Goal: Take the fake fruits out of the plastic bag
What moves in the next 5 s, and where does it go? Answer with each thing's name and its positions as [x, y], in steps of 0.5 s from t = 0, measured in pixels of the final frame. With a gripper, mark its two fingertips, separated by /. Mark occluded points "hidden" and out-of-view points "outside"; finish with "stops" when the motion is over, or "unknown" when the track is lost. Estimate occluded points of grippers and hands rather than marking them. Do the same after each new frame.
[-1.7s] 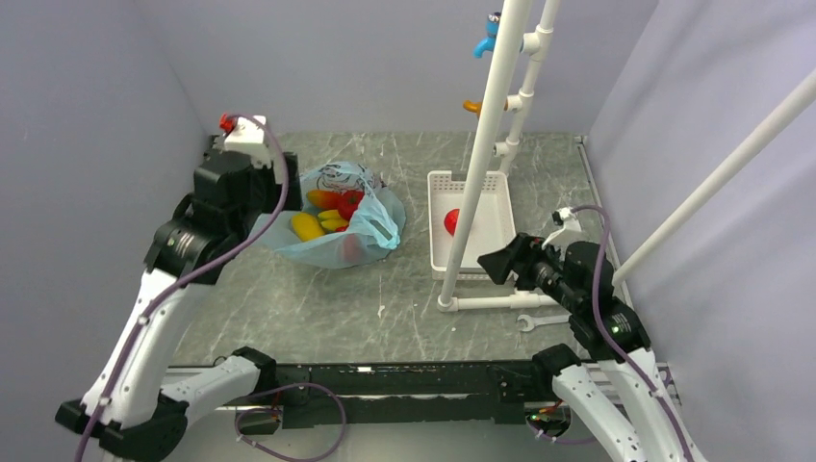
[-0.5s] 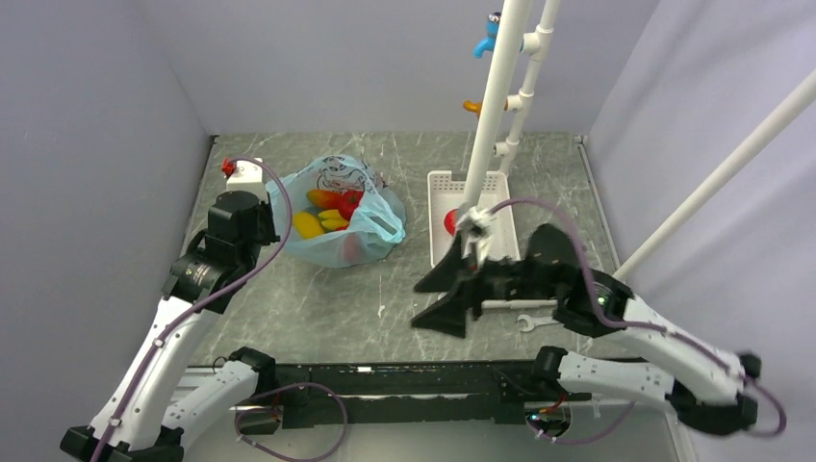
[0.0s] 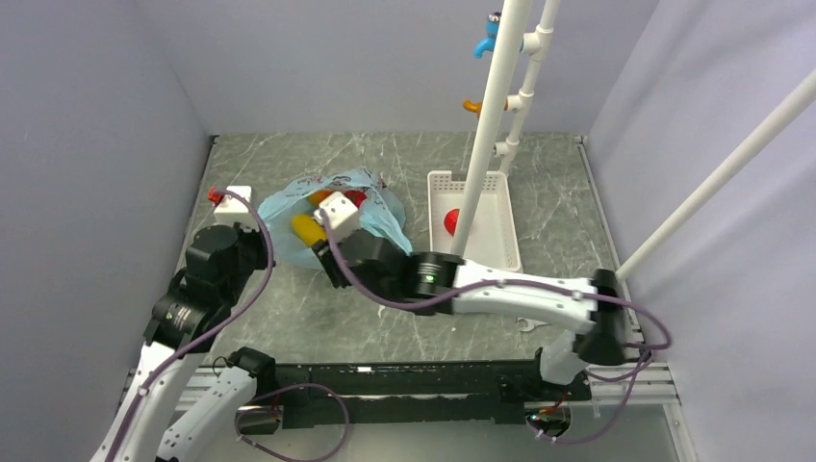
light blue plastic bag: [335, 219] [346, 227] [357, 235] [357, 244] [348, 240] [346, 234] [344, 228] [347, 227] [352, 229] stops
red tomato: [353, 203] hidden hidden hidden hidden hidden hidden hidden [353, 241] [386, 252] [449, 261]
orange-red mango: [325, 199] hidden hidden hidden hidden hidden hidden [334, 219] stops
yellow mango: [309, 230] [314, 235] [319, 241] [320, 247] [313, 245] [315, 244] [319, 243] stops
robot's left gripper: [269, 232]/[269, 232] [276, 230]/[276, 230] [279, 230]/[279, 230] [286, 253]/[286, 253] [289, 256]/[289, 256] [297, 242]/[297, 242] [298, 238]/[298, 238] [299, 242]/[299, 242] [291, 237]/[291, 237] stops
robot's right gripper: [322, 255]/[337, 244] [336, 216]/[353, 207] [366, 256]/[390, 243] [378, 283]/[404, 268] [335, 245]/[365, 229] [333, 213]/[367, 205] [337, 216]/[367, 207] [342, 224]/[370, 212] [337, 243]/[367, 224] [339, 291]/[364, 259] [436, 284]/[464, 260]

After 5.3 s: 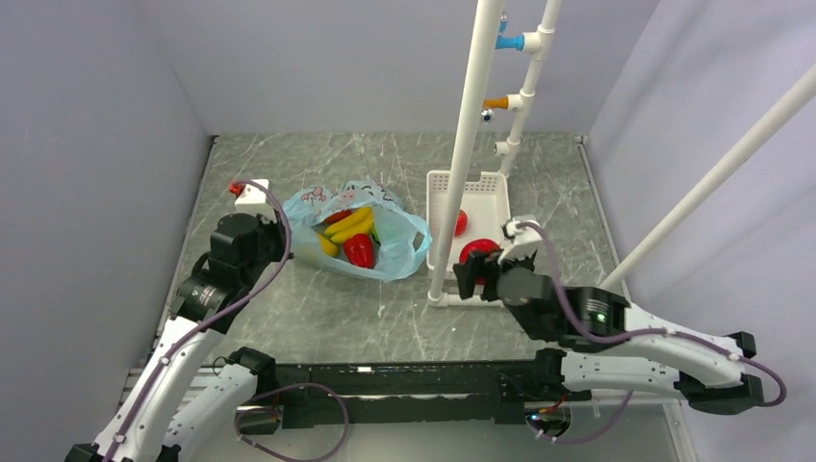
light blue plastic bag: [356, 230] [358, 230] [360, 217] [360, 213] [361, 207] [354, 215] [352, 214] [354, 208] [352, 205] [357, 208] [361, 208]
red tomato: [479, 259] [503, 226] [472, 217] [465, 248] [447, 255] stops
small green watermelon: [374, 236] [374, 236] [376, 232] [376, 229] [376, 225] [376, 228] [377, 226] hidden [379, 214] hidden hidden
yellow banana bunch: [351, 225] [351, 223] [352, 220] [356, 216] [363, 213] [359, 217] [359, 216] [364, 204] [368, 205] hidden [357, 211]
orange-red mango: [338, 218] [332, 212] [331, 208] [337, 206] [342, 204] [341, 204] [344, 204] stops
robot's left gripper: [290, 229]/[290, 229] [296, 212]/[296, 212] [298, 193]/[298, 193] [307, 176]/[307, 176] [315, 153]/[315, 153] [315, 168]/[315, 168] [321, 166]/[321, 166] [310, 167]/[310, 167] [293, 165]/[293, 165] [303, 169]/[303, 169] [303, 171]/[303, 171]
robot's right gripper: [457, 263]/[494, 255] [488, 219]/[522, 225] [455, 218]/[484, 220] [450, 199]/[483, 199] [425, 156]/[442, 152] [363, 182]/[370, 173] [367, 211]/[378, 202] [377, 202]/[394, 191] [342, 209]/[357, 192] [355, 237]/[373, 215] [367, 245]/[381, 225]

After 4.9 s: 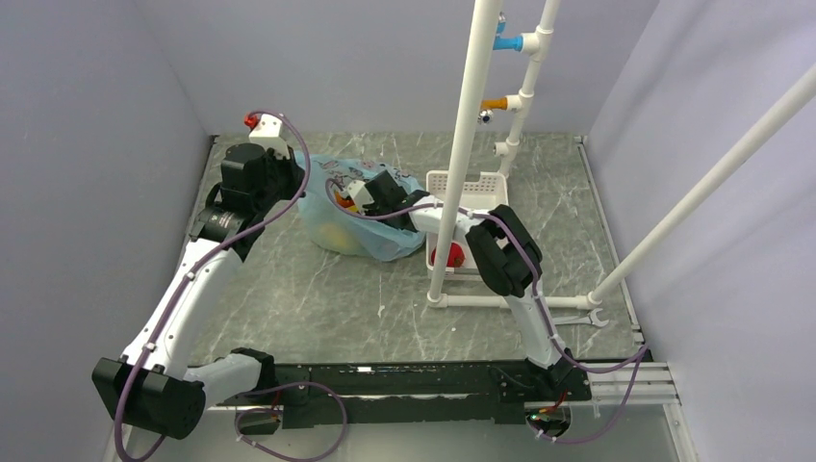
red bell pepper: hidden hidden [377, 208] [385, 206] [385, 197] [416, 170] [464, 220] [475, 243] stops
yellow banana bunch: [357, 211] hidden hidden [365, 209] [370, 206] stops
robot's right gripper: [367, 246]/[382, 225] [359, 240]/[375, 221] [351, 210]/[368, 197] [359, 199]/[377, 188] [366, 181]/[379, 175] [380, 140]/[396, 137] [454, 206]/[483, 204] [462, 229]/[498, 226] [433, 188]/[459, 183] [382, 177]/[396, 167] [369, 207]/[376, 202]

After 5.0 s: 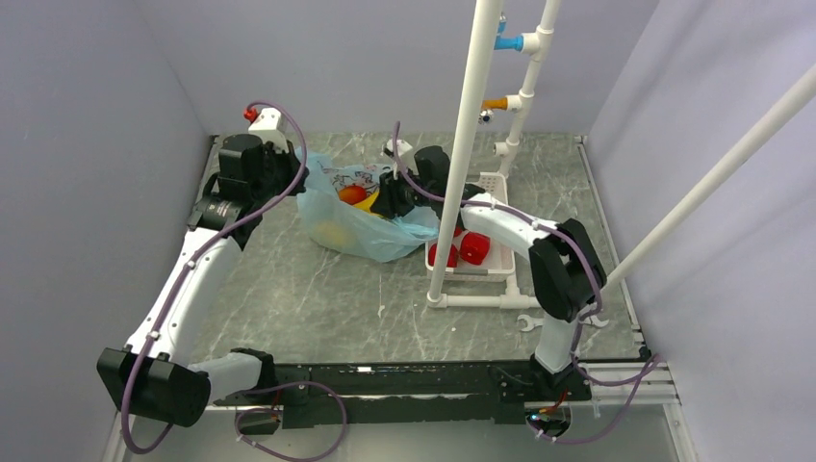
small green watermelon: hidden hidden hidden hidden hidden [373, 195] [366, 182] [371, 190] hidden [393, 218] hidden
robot's left gripper: [308, 170]/[308, 170] [308, 169]/[308, 169] [304, 168]/[304, 168] [302, 168]/[302, 168] [304, 171]/[304, 171] [301, 171]/[301, 171] [300, 169]/[300, 169] [291, 164]/[291, 164] [305, 170]/[305, 170] stops
robot's right gripper: [370, 209]/[377, 204] [381, 227]/[401, 209] [398, 241]/[419, 214] [398, 239]/[416, 216] [371, 225]/[391, 204] [363, 197]/[384, 186] [355, 173]/[369, 169] [362, 174]/[375, 174] [380, 222]/[404, 210] [379, 237]/[407, 221] [371, 219]/[391, 206]

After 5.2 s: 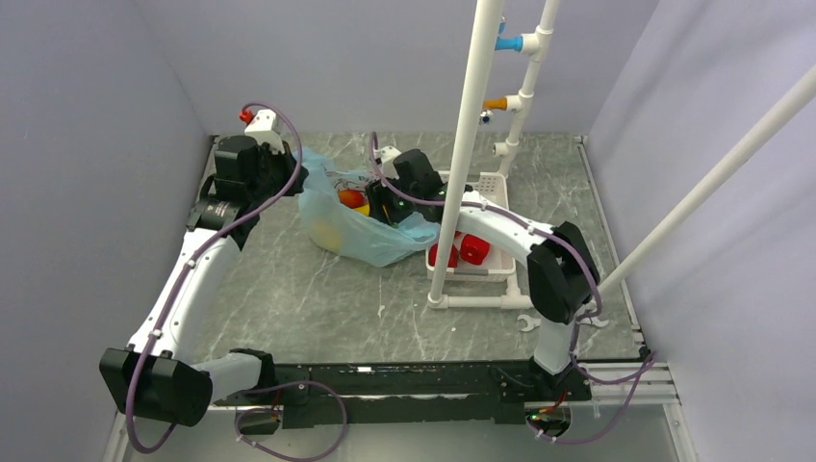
small green watermelon: hidden hidden hidden hidden [413, 176] [449, 176] [484, 209] [479, 215] [468, 204] [447, 198] hidden
robot's right gripper: [369, 220]/[385, 210] [369, 240]/[393, 220] [371, 243]/[393, 225] [369, 202]/[391, 190] [397, 173]/[409, 171] [446, 156]/[468, 154] [470, 204]/[500, 205] [465, 212]/[498, 214] [457, 205]/[490, 209] [414, 162]/[436, 158] [353, 192]/[359, 189]

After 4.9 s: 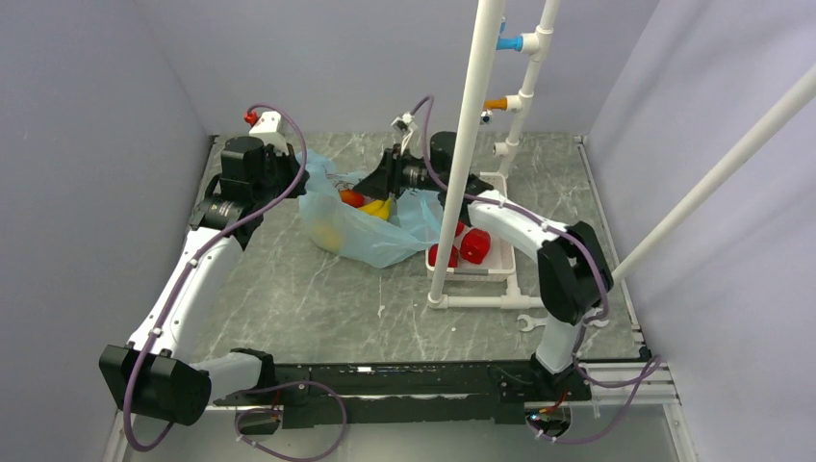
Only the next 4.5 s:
light blue plastic bag: [370, 212] [367, 212] [364, 212] [359, 214] stops
orange-red mango: [351, 199] [351, 199] [350, 197] hidden [334, 198] [334, 198] [335, 198] [335, 199] hidden [340, 198]
white pipe frame with taps: [525, 166] [525, 166] [525, 166] [523, 166] [517, 169] [514, 171] stops
robot's right gripper: [354, 188]/[360, 184] [350, 203]/[361, 198] [339, 233]/[355, 222] [326, 233]/[343, 219] [318, 241]/[336, 222] [320, 243]/[339, 221] [329, 244]/[348, 220] [324, 242]/[345, 219] [331, 242]/[350, 219] [346, 235]/[357, 226]

